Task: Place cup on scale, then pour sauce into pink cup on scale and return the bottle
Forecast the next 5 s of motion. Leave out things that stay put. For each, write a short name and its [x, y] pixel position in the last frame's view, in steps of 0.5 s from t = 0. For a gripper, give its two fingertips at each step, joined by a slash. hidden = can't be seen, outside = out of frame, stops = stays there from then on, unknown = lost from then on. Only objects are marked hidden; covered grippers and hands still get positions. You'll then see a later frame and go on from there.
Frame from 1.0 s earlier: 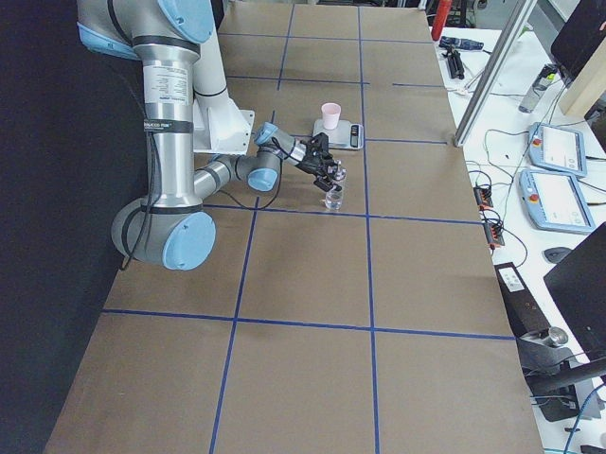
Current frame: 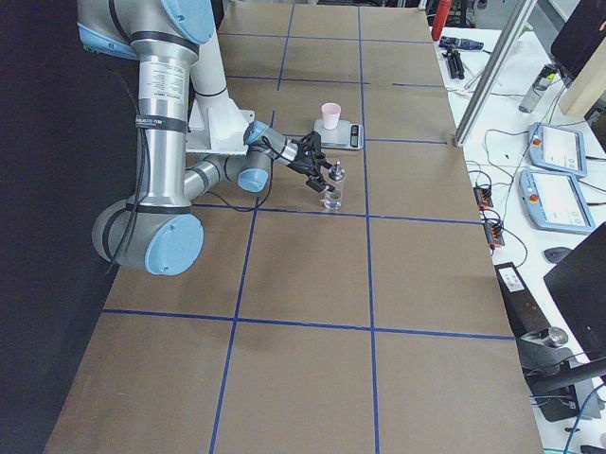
robot's right gripper: [334, 171]/[334, 190] [333, 168]/[333, 187] [331, 163]/[332, 183] [334, 152]/[335, 172] [335, 144]/[338, 163] [343, 156]/[346, 177] [352, 192]/[357, 216] [334, 254]/[346, 280] [295, 282]/[295, 315] [291, 289]/[289, 321] [304, 287]/[305, 320]

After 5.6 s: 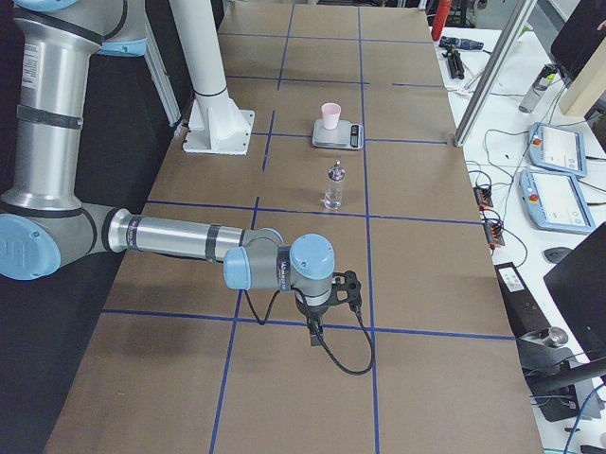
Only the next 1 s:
robot's right gripper: [311, 305]/[315, 338] [308, 294]/[311, 327] [307, 293]/[311, 326]

